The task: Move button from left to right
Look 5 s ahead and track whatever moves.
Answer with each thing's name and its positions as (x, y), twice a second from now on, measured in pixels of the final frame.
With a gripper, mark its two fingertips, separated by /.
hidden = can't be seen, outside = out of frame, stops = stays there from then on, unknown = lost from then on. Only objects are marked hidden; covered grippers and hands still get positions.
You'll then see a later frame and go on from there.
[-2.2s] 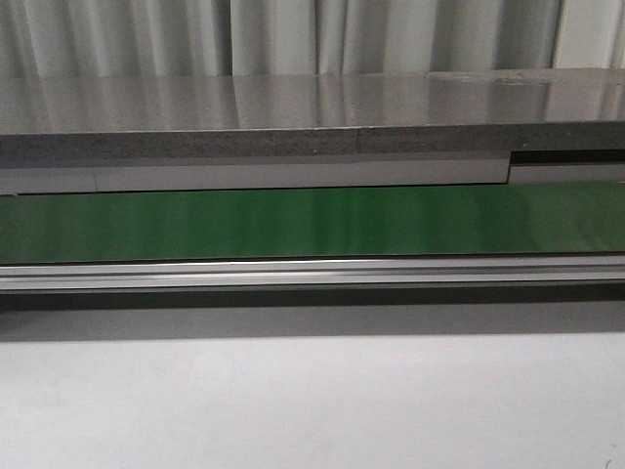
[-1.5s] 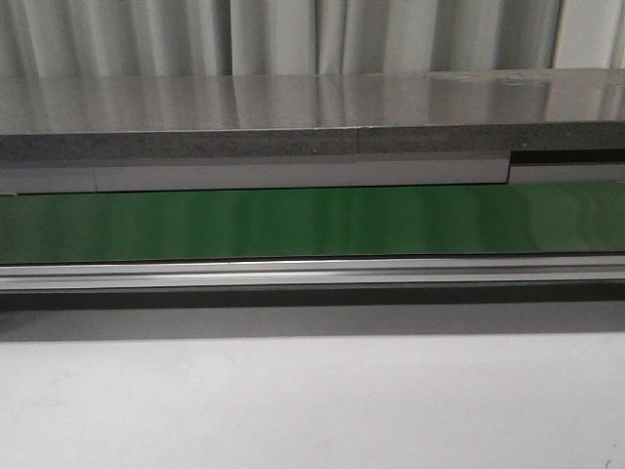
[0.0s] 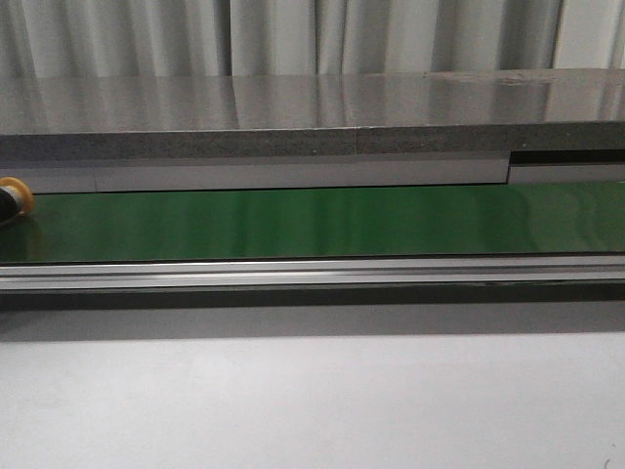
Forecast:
black push button with yellow cap: (12, 201) (37, 208) (65, 213) (108, 212) (152, 211) (196, 210) (237, 209) (279, 208) (323, 207) (366, 206) (410, 206)
robot's right gripper: outside outside outside outside outside outside outside outside outside (512, 92)/(599, 121) (402, 161)/(470, 177)

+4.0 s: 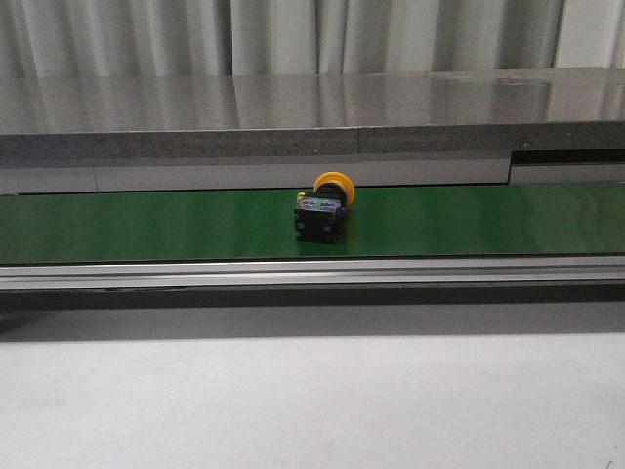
black push button with yellow cap: (323, 207) (366, 206) (410, 206) (436, 205) hidden hidden hidden hidden hidden hidden hidden
robot's right gripper: outside (512, 92)/(599, 121) (402, 161)/(470, 177) (407, 207)/(473, 215) (435, 218)/(477, 220) (567, 83)/(615, 79) outside outside outside outside outside

